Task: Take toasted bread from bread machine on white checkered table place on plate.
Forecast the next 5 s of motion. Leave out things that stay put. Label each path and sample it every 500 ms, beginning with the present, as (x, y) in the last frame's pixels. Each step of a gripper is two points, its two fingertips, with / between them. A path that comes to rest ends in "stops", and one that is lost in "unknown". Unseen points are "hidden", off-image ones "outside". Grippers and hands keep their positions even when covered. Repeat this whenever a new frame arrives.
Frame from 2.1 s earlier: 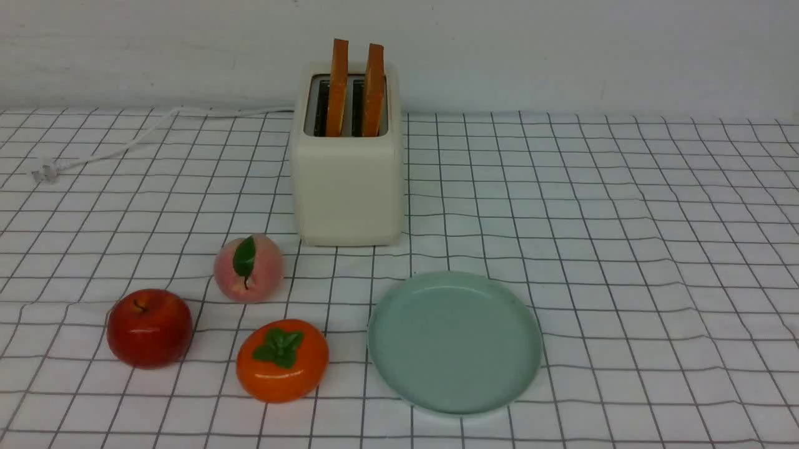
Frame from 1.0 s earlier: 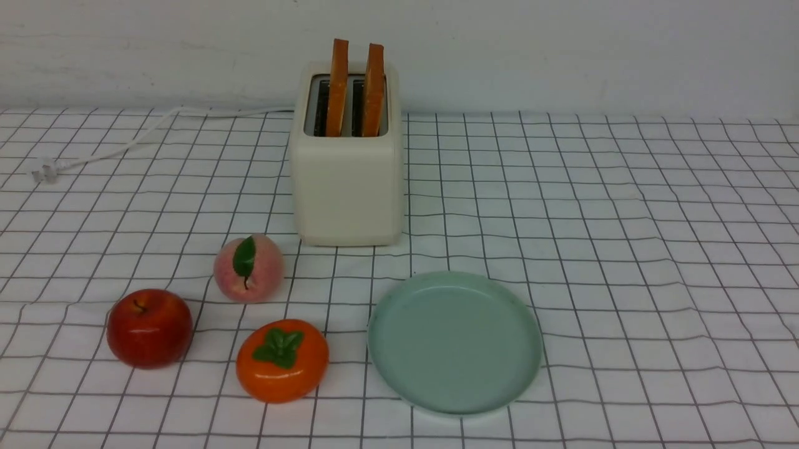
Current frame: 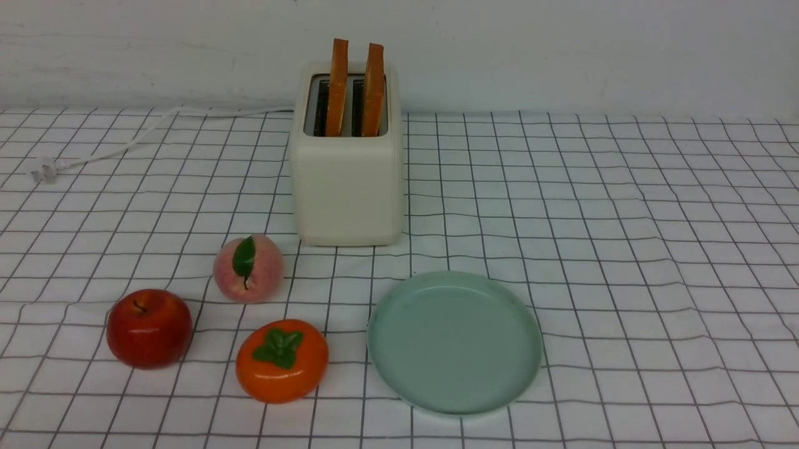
toast slice: (337, 96) (337, 96) (337, 96) (337, 96) (337, 96) (336, 95) (325, 37) (348, 95) (435, 232) (482, 318) (456, 337)
robot's left gripper: outside outside (105, 137)/(105, 137) (308, 65)/(309, 65) (321, 71)/(365, 77) (330, 75)/(361, 80) (331, 20)/(341, 22) (306, 0)/outside (478, 229)/(488, 228) (472, 280)/(481, 280) (430, 235)/(488, 251)
robot's right gripper: outside outside outside outside outside (794, 295)/outside (793, 297)/outside outside outside outside outside

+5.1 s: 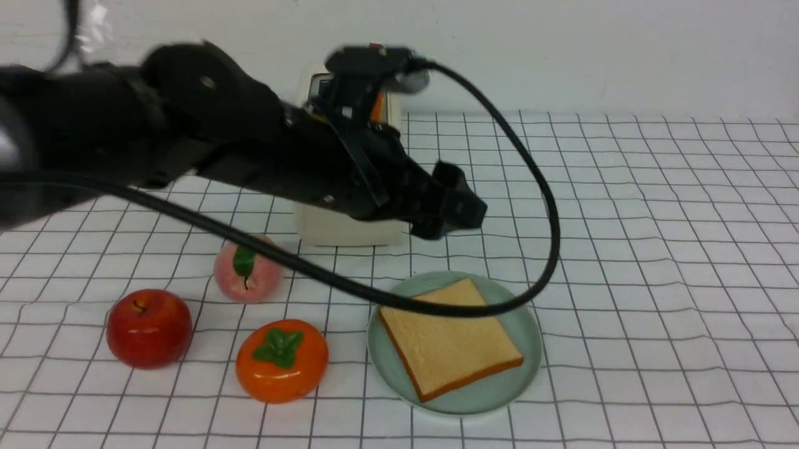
toast slice: (373, 99) (373, 99) (373, 99) (373, 99) (370, 96) (397, 35) (501, 134) (486, 257) (439, 297) (447, 319) (453, 329)
pink peach with green leaf: (248, 268) (248, 268) (251, 268) (265, 267) (291, 264) (286, 264) (279, 265) stops
robot's left gripper: (424, 197)/(483, 215) (283, 121)/(283, 121) (50, 204)/(51, 204) (23, 229)/(23, 229) (22, 229)/(23, 229) (22, 229)/(22, 229) (23, 265)/(23, 265) (55, 312)/(55, 312) (57, 327)/(57, 327) (57, 327)/(57, 327) (77, 260)/(77, 260)
robot's right gripper: outside (703, 301)/(706, 301) (435, 174)/(440, 173) (346, 76)/(389, 74) (365, 99)/(382, 97) outside (534, 49)/(549, 43) (466, 268)/(477, 268) (440, 279)/(448, 283) (477, 288)/(506, 297) (679, 244)/(702, 243)

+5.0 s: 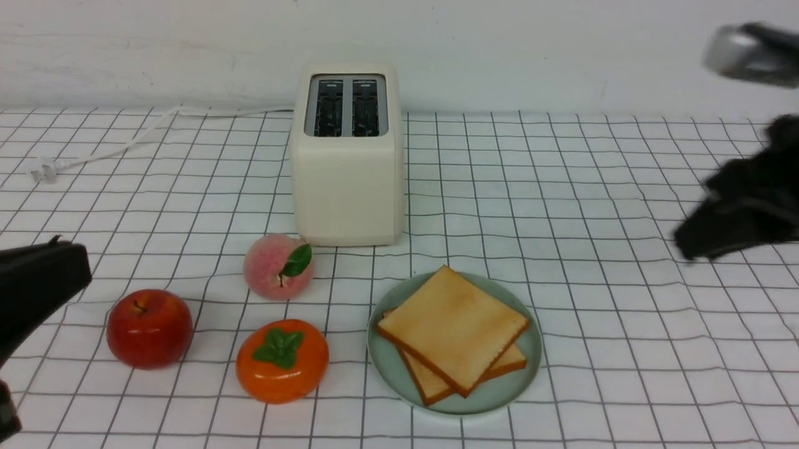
robot's left gripper: (77, 260)/(77, 260) outside (45, 429)/(45, 429) (54, 444)/(56, 445) (53, 443)/(56, 445) (53, 443)/(57, 446) (52, 444)/(58, 448) (54, 448)/outside (53, 448)/outside (16, 433)/(16, 433) outside
robot's right gripper: (679, 244)/(702, 243) outside outside outside outside outside outside outside stops

